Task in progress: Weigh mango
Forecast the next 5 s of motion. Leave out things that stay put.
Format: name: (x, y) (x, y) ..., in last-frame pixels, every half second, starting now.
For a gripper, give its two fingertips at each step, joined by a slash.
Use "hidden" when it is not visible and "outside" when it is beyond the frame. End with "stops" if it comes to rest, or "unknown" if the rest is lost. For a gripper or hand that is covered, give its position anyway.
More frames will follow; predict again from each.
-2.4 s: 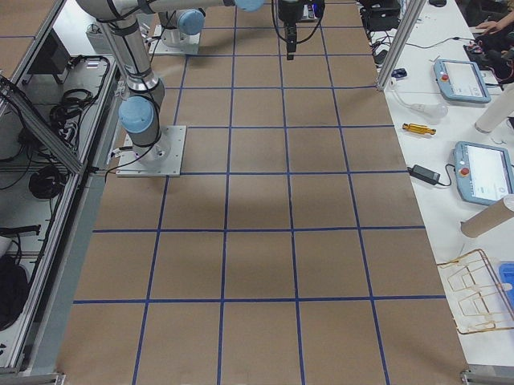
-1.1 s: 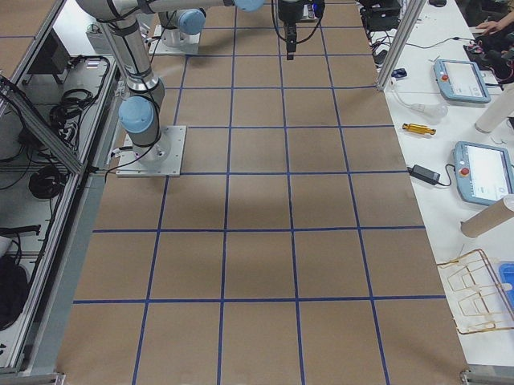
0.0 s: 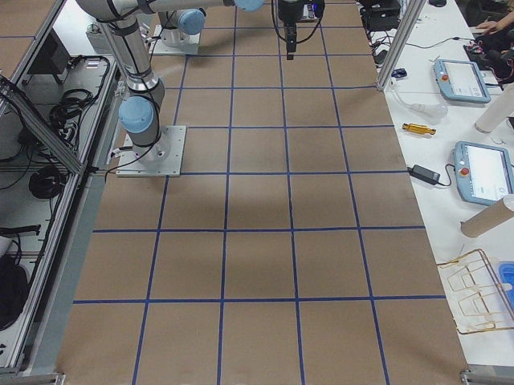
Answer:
robot's left gripper: outside outside outside (302, 2)/(292, 3) (300, 7)/(291, 8) (300, 10)/(291, 11) (300, 12)/(290, 13) (301, 12)/(289, 13) (302, 5)/(287, 8) outside outside

